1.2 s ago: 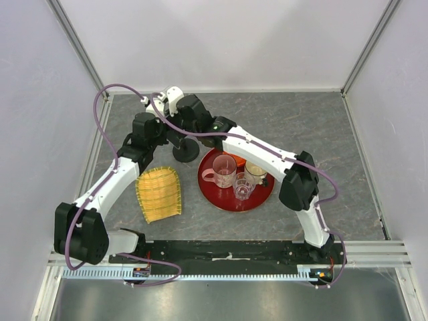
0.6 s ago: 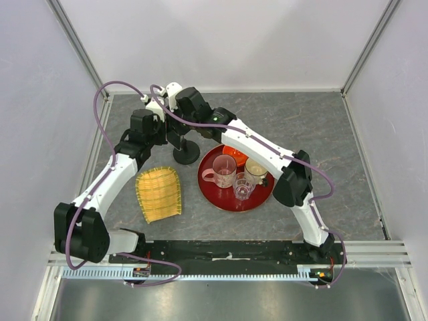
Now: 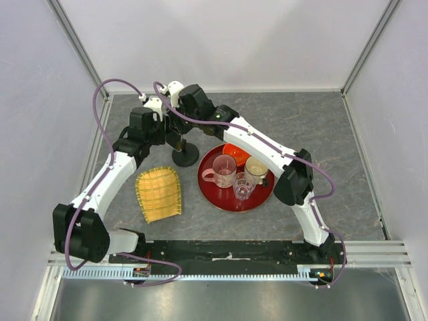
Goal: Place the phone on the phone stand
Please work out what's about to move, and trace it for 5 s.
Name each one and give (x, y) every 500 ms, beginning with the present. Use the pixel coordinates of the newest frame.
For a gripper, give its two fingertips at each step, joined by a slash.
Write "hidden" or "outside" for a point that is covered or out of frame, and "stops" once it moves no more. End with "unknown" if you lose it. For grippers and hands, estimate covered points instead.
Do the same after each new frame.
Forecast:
black phone: (173, 137) (167, 136) (176, 130) (189, 120) (191, 119) (218, 109) (288, 111) (352, 123) (344, 118) (342, 103) (342, 101)
black phone stand with round base: (183, 148) (176, 148) (184, 142) (197, 134) (198, 134) (222, 127) (285, 131) (343, 145) (334, 138) (335, 122) (336, 120)
robot's left gripper: (155, 132)/(162, 132) (146, 133)/(155, 133) (138, 135)/(148, 132) (142, 129)/(153, 126) (148, 125)/(158, 122) (154, 127)/(162, 125) (167, 128)/(175, 126) (190, 136)/(198, 136) (202, 146)/(210, 147) (209, 151)/(217, 153) (209, 152)/(217, 153)
robot's right gripper: (174, 126)/(175, 124) (168, 126)/(170, 125) (181, 117)/(183, 116) (188, 112)/(197, 108) (192, 113)/(194, 112) (211, 103)/(213, 102) (327, 95)/(330, 95) (353, 121)/(355, 121) (348, 113)/(350, 113) (345, 97)/(347, 97) (347, 95)/(349, 95)

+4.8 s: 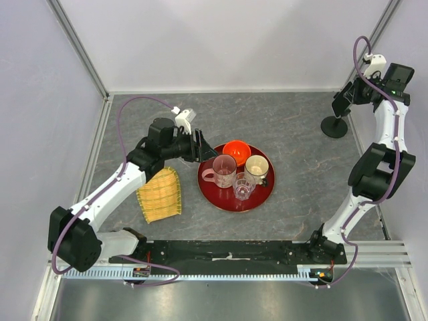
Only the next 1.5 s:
robot's left gripper: (209, 152)/(217, 153) (209, 152)/(217, 153) (207, 150)/(216, 152) (198, 141)/(208, 144)
robot's right gripper: (346, 95)/(348, 95) (345, 94)/(355, 93) (347, 85)/(373, 84) (301, 71)/(333, 69)

